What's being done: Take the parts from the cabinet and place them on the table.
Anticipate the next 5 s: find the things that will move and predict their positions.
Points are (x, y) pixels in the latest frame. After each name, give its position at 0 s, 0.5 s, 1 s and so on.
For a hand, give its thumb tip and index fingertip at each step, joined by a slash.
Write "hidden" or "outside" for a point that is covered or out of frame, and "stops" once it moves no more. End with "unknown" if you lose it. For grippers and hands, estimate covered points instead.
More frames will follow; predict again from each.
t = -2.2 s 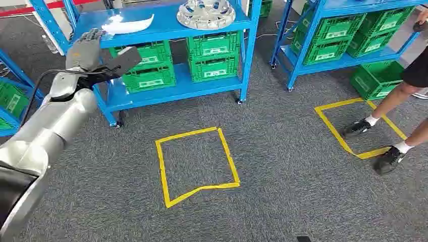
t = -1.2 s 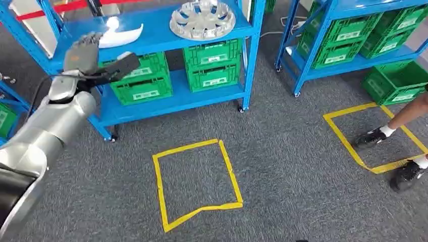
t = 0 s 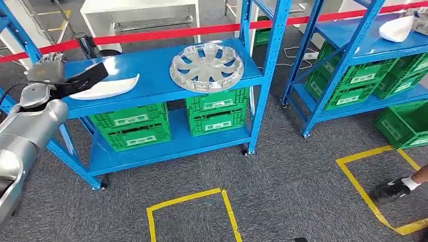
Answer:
white side mirror cover: (102, 89) (88, 109) (78, 134) (74, 145) (70, 148) (70, 148) (70, 148) (70, 148) (73, 145) (68, 144) (64, 144)
left robot hand: (66, 70)/(63, 53) (68, 79)/(65, 65) (79, 93)/(74, 76) (92, 104)/(81, 86) (105, 111)/(85, 94) (102, 129)/(88, 106) (101, 139)/(96, 113) (99, 149)/(103, 120) (97, 160)/(103, 132) (94, 160)/(98, 135) (92, 155)/(98, 134)

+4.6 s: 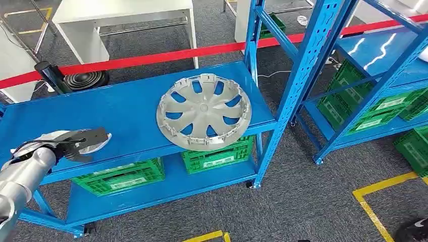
white side mirror cover: (65, 144) (64, 144) (64, 144) (77, 134) (98, 119) (120, 104) (117, 96) (114, 88) (118, 91) (118, 93) (114, 102)
left robot hand: (92, 159)/(98, 134) (92, 154)/(98, 134) (93, 154)/(98, 135) (100, 142)/(100, 126) (111, 123)/(103, 110) (123, 104)/(107, 94) (118, 99)/(102, 89) (112, 94)/(98, 84) (109, 96)/(98, 85) (108, 99)/(98, 87) (104, 109)/(93, 97)

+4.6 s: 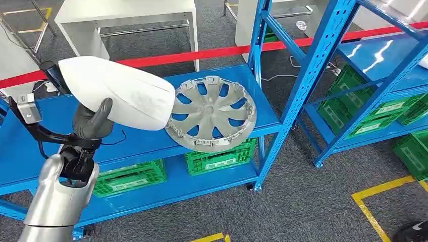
white side mirror cover: (118, 93) (113, 104) (109, 115) (104, 126) (102, 125) (101, 124) (103, 113) (109, 108) (113, 109) stops
left robot hand: (108, 100)/(98, 88) (103, 112)/(92, 100) (98, 124)/(87, 112) (93, 136)/(82, 124) (92, 134)/(81, 122) (91, 133)/(80, 121) (94, 121)/(82, 109) (99, 115)/(88, 103) (103, 115)/(92, 103) stops

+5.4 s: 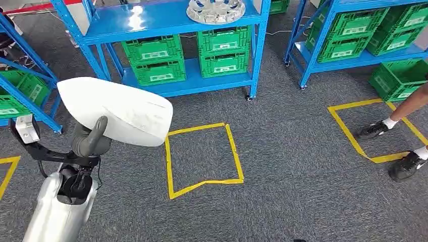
white side mirror cover: (116, 112) (107, 117) (100, 118) (94, 113) (99, 115) (105, 120) (101, 125) (96, 130) (97, 127) (98, 123) (99, 119)
left robot hand: (104, 117)/(94, 106) (94, 124)/(84, 112) (88, 126)/(77, 114) (83, 121)/(72, 109) (88, 122)/(77, 110) (94, 126)/(83, 114) (90, 131)/(79, 119) (87, 136)/(76, 124) (88, 133)/(77, 121) (89, 128)/(77, 116) (89, 124)/(78, 112)

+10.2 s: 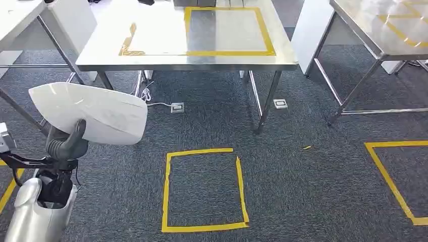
white side mirror cover: (90, 114) (88, 112) (89, 114) (93, 113) (93, 105) (100, 102) (131, 109) (151, 114) (142, 121) (139, 126) (139, 125)
left robot hand: (82, 120)/(70, 108) (81, 120)/(70, 108) (84, 120)/(72, 108) (87, 117)/(75, 106) (87, 108)/(75, 97) (95, 104)/(82, 94) (138, 112)/(127, 99) (166, 117)/(154, 103) (161, 117)/(151, 101) (154, 104)/(147, 96) (149, 80)/(143, 76)

